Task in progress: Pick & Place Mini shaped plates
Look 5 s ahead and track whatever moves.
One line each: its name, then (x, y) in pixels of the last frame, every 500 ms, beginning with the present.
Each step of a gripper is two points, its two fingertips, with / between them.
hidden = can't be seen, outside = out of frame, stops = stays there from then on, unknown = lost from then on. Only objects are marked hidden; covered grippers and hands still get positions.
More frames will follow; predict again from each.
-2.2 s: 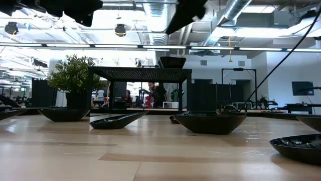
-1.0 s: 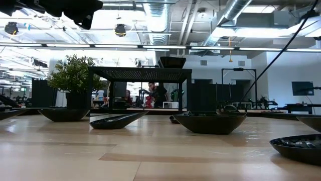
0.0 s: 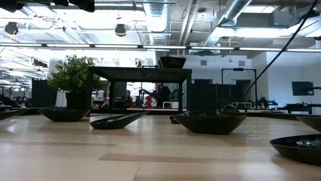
square black mini dish: hidden hidden hidden hidden hidden (301, 56) (209, 44) (171, 38) (174, 54) (173, 59) (173, 62)
robot's right gripper: outside outside outside outside outside outside (187, 35)/(187, 35) (165, 37)/(165, 37) (169, 50)/(169, 49) (167, 48)/(167, 46) (185, 7)/(185, 7)

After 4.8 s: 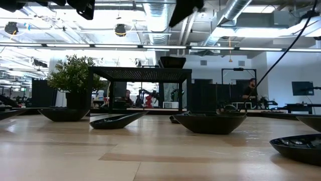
triangular black mini dish: (64, 115) (64, 115) (64, 115) (64, 115) (64, 115) (64, 115) (63, 114) (63, 114) (86, 90) (117, 48) (108, 59)
robot's left gripper: outside outside (120, 35)/(117, 29) (91, 92)/(90, 87) (83, 83)/(83, 81) (80, 107)/(81, 106) (74, 114)/(75, 114) (75, 115)/(75, 114) (98, 82)/(98, 82) (125, 38)/(125, 38) (115, 56)/(115, 56)
robot's right gripper: (170, 26)/(170, 25) (190, 31)/(191, 33) (180, 28)/(179, 32) (181, 29)/(179, 32) (181, 29)/(179, 33) (181, 30)/(180, 33) (182, 32)/(181, 35) stops

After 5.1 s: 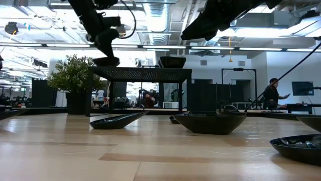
triangular black mini dish: hidden hidden hidden hidden hidden hidden hidden (18, 28) (74, 28) (112, 38) (112, 55)
robot's left gripper: (113, 59)/(113, 59) (116, 59)/(117, 59) (119, 60)/(120, 60) (121, 39)/(120, 35) outside outside outside outside (110, 18)/(110, 18) (110, 38)/(110, 39) (115, 51)/(115, 51)
robot's right gripper: (183, 33)/(181, 37) (181, 37)/(180, 40) (182, 37)/(181, 40) (182, 38)/(181, 41) (182, 38)/(181, 41) (182, 38)/(181, 41) (182, 39)/(182, 43) (180, 23)/(177, 28) (179, 25)/(176, 29) stops

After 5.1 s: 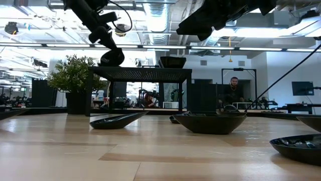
triangular black mini dish: (112, 58) (108, 65) stops
triangular black mini dish: (232, 116) (232, 116) (232, 116) (232, 116) (232, 116) (232, 116) (232, 116) (232, 116) (232, 116) (241, 113) (217, 87)
robot's left gripper: (117, 52)/(117, 52) (119, 51)/(119, 53) (133, 12)/(131, 9) (111, 26)/(103, 21) (118, 46)/(110, 40) (133, 59)/(124, 56) (142, 48)/(136, 45) (143, 49)/(137, 45) (143, 48)/(137, 43) stops
robot's right gripper: (179, 25)/(177, 30) (179, 26)/(177, 30) (180, 26)/(177, 30) (179, 24)/(177, 30) (176, 29)/(173, 35) (192, 68)/(193, 74) (227, 93)/(232, 91) (230, 106)/(235, 103) (234, 121)/(237, 117) (239, 117)/(239, 117) (223, 83)/(223, 83)

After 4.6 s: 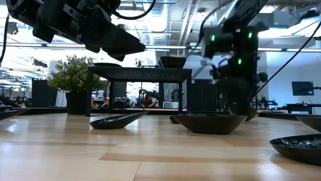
triangular black mini dish: (243, 113) (211, 80) (178, 48) (164, 39) (159, 34) (152, 30) (148, 29) (147, 33) (133, 35) (112, 43) (109, 53)
robot's left gripper: (143, 47)/(137, 43) (145, 40)/(140, 35) (147, 24)/(138, 17) (150, 27)/(142, 20) (148, 26)/(143, 22) (146, 23)/(146, 23) (138, 17)/(138, 16) (135, 20)/(135, 20) (114, 44)/(114, 44) (109, 17)/(109, 17) (109, 49)/(109, 49)
robot's right gripper: (241, 114)/(241, 113) (211, 67)/(211, 67) (188, 30)/(188, 31) (179, 30)/(178, 30) (173, 26)/(173, 26) (167, 12)/(165, 15) (166, 10)/(163, 15) (166, 9)/(163, 14) (166, 15)/(164, 20) (169, 19)/(166, 24) (168, 21)/(166, 26)

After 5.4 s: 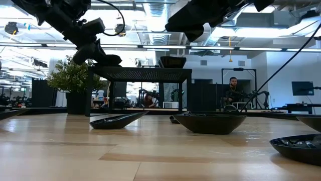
triangular black mini dish: (210, 123) (210, 123) (210, 123) (210, 123) (210, 123) (210, 123) (206, 121) (201, 118) (196, 115) (191, 113) (187, 112)
robot's left gripper: (108, 62)/(108, 62) (109, 58)/(109, 61) (108, 49)/(109, 53) (111, 25)/(106, 23) (96, 24)/(87, 20) (120, 24)/(114, 20) (120, 22)/(114, 19) (121, 21)/(115, 17) (124, 27)/(115, 24) (168, 83)/(160, 84) (178, 97)/(174, 99)
robot's right gripper: (168, 23)/(166, 27) (169, 22)/(166, 27) (169, 22)/(166, 27) (169, 23)/(166, 27) (210, 24)/(201, 32) (245, 102)/(232, 103) (236, 119)/(227, 115) (220, 114)/(219, 114) (198, 99)/(198, 99) (191, 97)/(191, 97) (190, 95)/(190, 95)

